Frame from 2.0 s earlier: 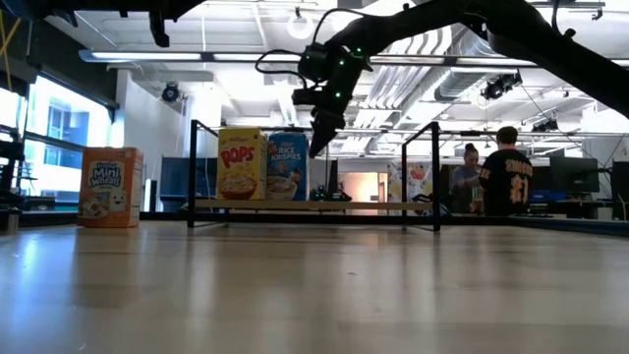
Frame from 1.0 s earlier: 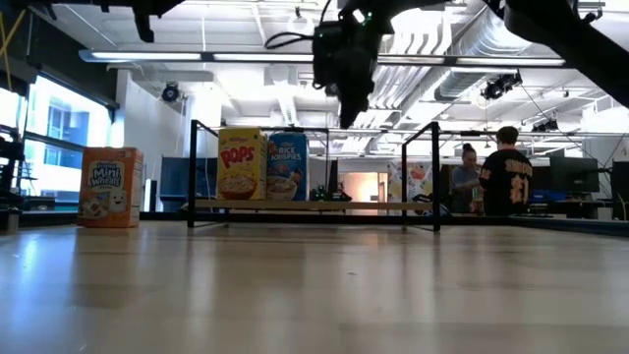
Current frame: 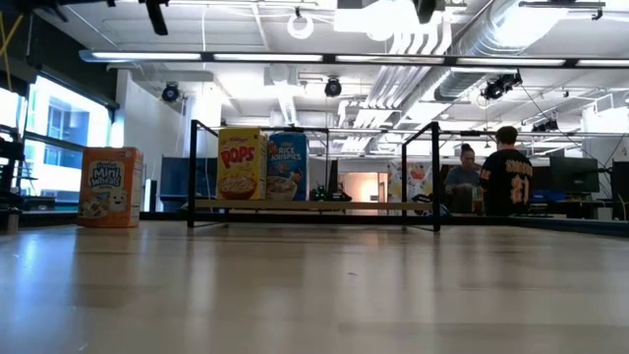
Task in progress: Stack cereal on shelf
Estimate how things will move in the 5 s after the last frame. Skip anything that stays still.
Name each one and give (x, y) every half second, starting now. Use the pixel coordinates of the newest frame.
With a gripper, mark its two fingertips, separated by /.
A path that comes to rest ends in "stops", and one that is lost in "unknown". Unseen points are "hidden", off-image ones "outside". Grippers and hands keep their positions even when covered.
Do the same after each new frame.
robot's right gripper: outside outside outside outside outside (384, 4)/(384, 4) (386, 8)/(386, 8) stops

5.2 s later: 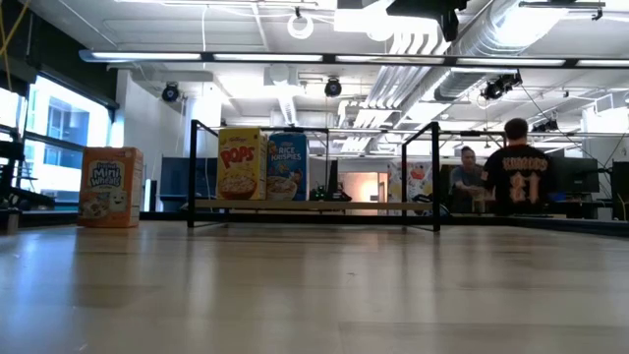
blue Rice Krispies box: hidden hidden hidden (205, 58) (266, 91) (277, 124) (282, 150) (281, 153) (283, 160) (287, 163) (290, 164)
robot's left gripper: outside outside outside (227, 35)/(219, 31) (264, 69)/(260, 68) (284, 95)/(280, 95) (285, 125)/(280, 127) (284, 125)/(279, 128) (284, 125)/(277, 129) (284, 124)/(278, 128) (286, 51)/(286, 47)
robot's right gripper: (386, 11)/(386, 11) (386, 11)/(386, 11) (386, 11)/(386, 11) outside outside outside outside outside outside outside outside

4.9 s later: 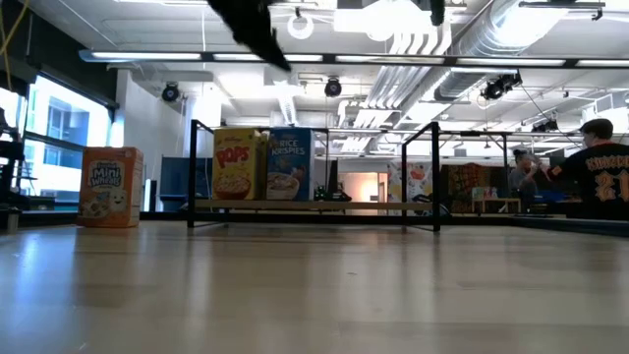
robot's left gripper: (289, 74)/(287, 71) outside outside outside outside outside outside outside outside outside outside
robot's right gripper: outside (337, 88)/(337, 88) (332, 171)/(332, 171) (310, 159)/(310, 159) (314, 161)/(314, 161) (306, 157)/(306, 157) (345, 138)/(345, 138) (383, 61)/(383, 61) (373, 14)/(373, 15) outside outside

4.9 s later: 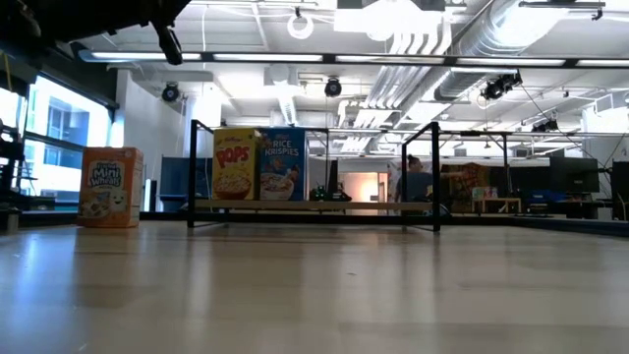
orange Mini Wheats box: hidden hidden hidden hidden hidden (510, 51) (414, 57) (377, 98) (356, 134) (349, 162) (348, 168)
robot's right gripper: outside outside outside outside outside outside outside/(361, 1) (350, 60)/(353, 61) (342, 124)/(342, 122) (339, 144)/(340, 141) (338, 151)/(339, 149)

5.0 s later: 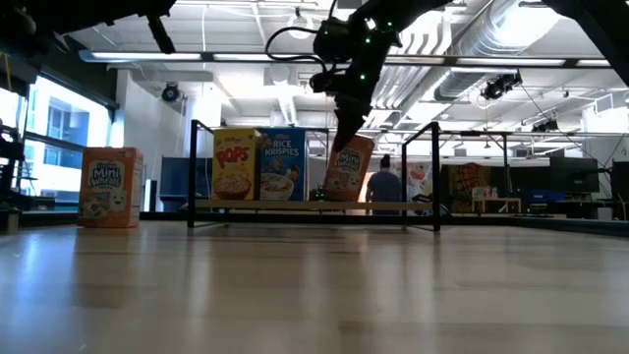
robot's right gripper: (338, 151)/(339, 149) (327, 148)/(329, 144) (330, 116)/(332, 115) (383, 135)/(383, 135) (379, 167)/(379, 167) (362, 173)/(362, 173) (364, 162)/(364, 162) (365, 149)/(365, 149) (356, 139)/(356, 139) (366, 138)/(366, 138) (363, 158)/(363, 158)

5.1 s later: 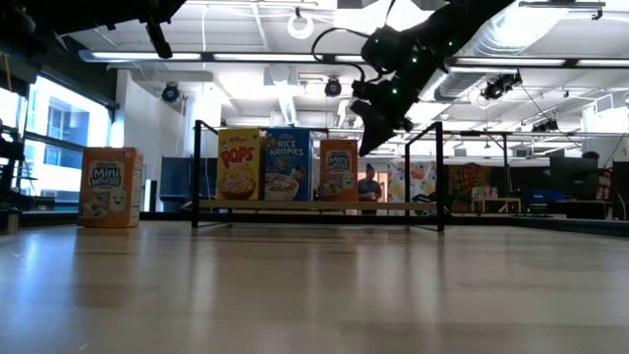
orange Mini Wheats box: (110, 187) (110, 187) (110, 187) (110, 187) (110, 187) (110, 187) (110, 186) (108, 185) (110, 140) (213, 51) (318, 71)
robot's left gripper: outside outside (203, 31)/(205, 22) (138, 99)/(141, 94) (128, 134)/(125, 132) (124, 146)/(119, 145) (122, 163)/(114, 162) (118, 169)/(115, 168) (112, 132)/(112, 128) (185, 35)/(183, 21) (314, 50)/(317, 44)
robot's right gripper: (360, 156)/(360, 156) (366, 138)/(366, 138) (365, 84)/(365, 84) (344, 42)/(344, 42) (344, 37)/(344, 37) (345, 39)/(345, 39) (346, 40)/(346, 40) (346, 40)/(346, 40) outside outside outside

